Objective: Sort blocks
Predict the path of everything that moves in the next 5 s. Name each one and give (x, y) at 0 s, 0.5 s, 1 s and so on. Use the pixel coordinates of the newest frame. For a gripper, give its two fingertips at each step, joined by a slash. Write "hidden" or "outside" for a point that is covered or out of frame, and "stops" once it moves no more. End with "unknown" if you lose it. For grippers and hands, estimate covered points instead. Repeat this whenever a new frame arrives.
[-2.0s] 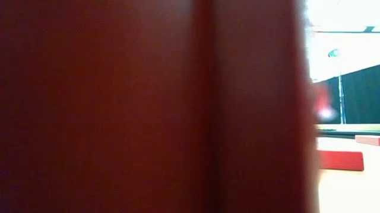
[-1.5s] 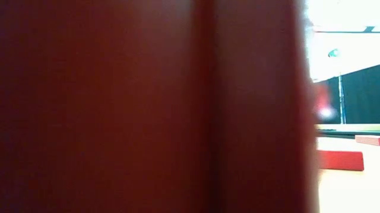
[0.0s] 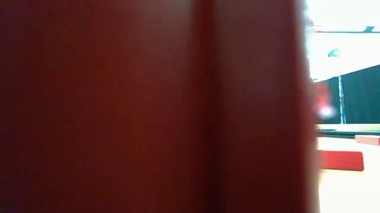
red block: (336, 160) (336, 160) (336, 160) (336, 160) (336, 160) (336, 160) (336, 160) (336, 160) (338, 160) (356, 163) (333, 160)
black gripper: outside outside (306, 89)/(288, 89) (311, 103)/(294, 103) (321, 128)/(303, 127) (361, 149)/(337, 148) (379, 148)/(379, 133) outside outside outside (362, 164)/(346, 153)

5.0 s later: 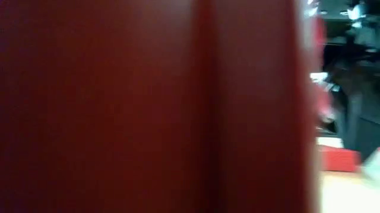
red block: (333, 160) (309, 158) (309, 158) (309, 158) (320, 154) (331, 150) stops
black gripper: (362, 164)/(346, 153) (312, 118)/(294, 118) (288, 109)/(273, 109) (300, 130)/(285, 127) (307, 126)/(291, 125) (315, 123)/(297, 122) (329, 117)/(309, 117) (348, 120)/(320, 120) (356, 133)/(320, 132) (356, 147)/(315, 145) (353, 153)/(315, 150)

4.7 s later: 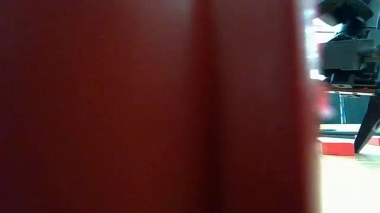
red block: (335, 148) (331, 147) (329, 146) (327, 146) (316, 145) (316, 145) (317, 146) (317, 146) (318, 146) hidden hidden
black gripper: (356, 153)/(313, 150) (351, 153)/(316, 150) (338, 150)/(325, 145) (339, 149)/(323, 144) (340, 150)/(311, 146) (321, 135)/(294, 134) (314, 134)/(289, 133) (315, 147)/(292, 144) (315, 155)/(297, 151) (311, 126)/(296, 123) (304, 78)/(291, 76)

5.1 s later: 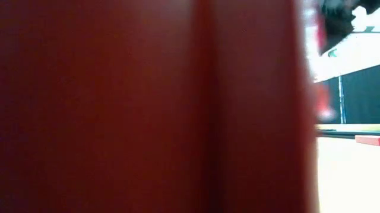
large red container: (158, 106) (158, 106) (190, 106) stops

